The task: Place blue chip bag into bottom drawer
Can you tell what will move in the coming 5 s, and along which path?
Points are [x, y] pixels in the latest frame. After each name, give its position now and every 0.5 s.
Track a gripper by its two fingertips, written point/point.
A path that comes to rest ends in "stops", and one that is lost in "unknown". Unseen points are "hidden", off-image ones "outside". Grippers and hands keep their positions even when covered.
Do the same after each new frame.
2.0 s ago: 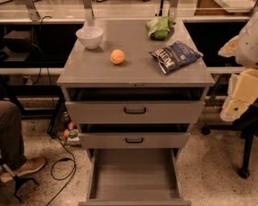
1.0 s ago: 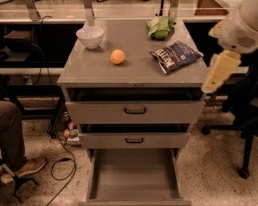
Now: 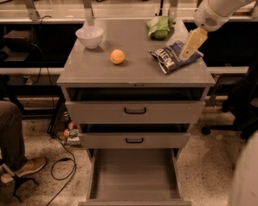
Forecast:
blue chip bag: [175, 57] [175, 57] [175, 57] [175, 57] [175, 57] [175, 57] [175, 57] [175, 57] [175, 57] [183, 52] [191, 47]
robot gripper: [183, 58]/[193, 20] [174, 64]/[182, 30] [171, 68]/[173, 39] [171, 70]/[168, 42] [173, 71]/[168, 43] [178, 71]/[168, 43] [179, 72]/[168, 42] [179, 70]/[167, 43] [176, 68]/[168, 49] [183, 58]/[178, 45] [189, 47]/[187, 41]

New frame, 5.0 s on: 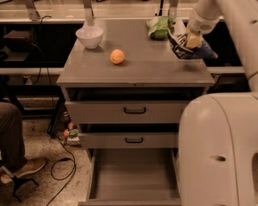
blue chip bag: [191, 47] [203, 51] [206, 68] [210, 73] [222, 91] [224, 114] [206, 141] [199, 154] [181, 172] [160, 188] [149, 195]
robot gripper: [189, 47]/[187, 41] [200, 49]/[198, 44] [202, 64]/[200, 58] [206, 68]/[204, 63] [217, 86]/[215, 80] [220, 109]/[218, 103] [204, 135]/[202, 130] [197, 148]/[195, 143] [180, 167]/[178, 162] [159, 184]/[157, 180] [149, 193]/[147, 189]

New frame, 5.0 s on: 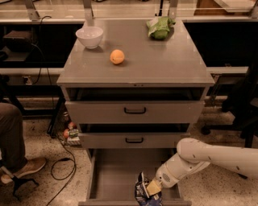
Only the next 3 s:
blue chip bag: [149, 195] [147, 191] [142, 182] [135, 176] [130, 176] [125, 178] [119, 181]
robot gripper: [149, 193]/[147, 189] [147, 189]/[145, 185] [143, 180]/[141, 176] [136, 174]/[135, 171] [130, 173]/[129, 170] [125, 175]/[125, 170] [120, 178]/[123, 169]

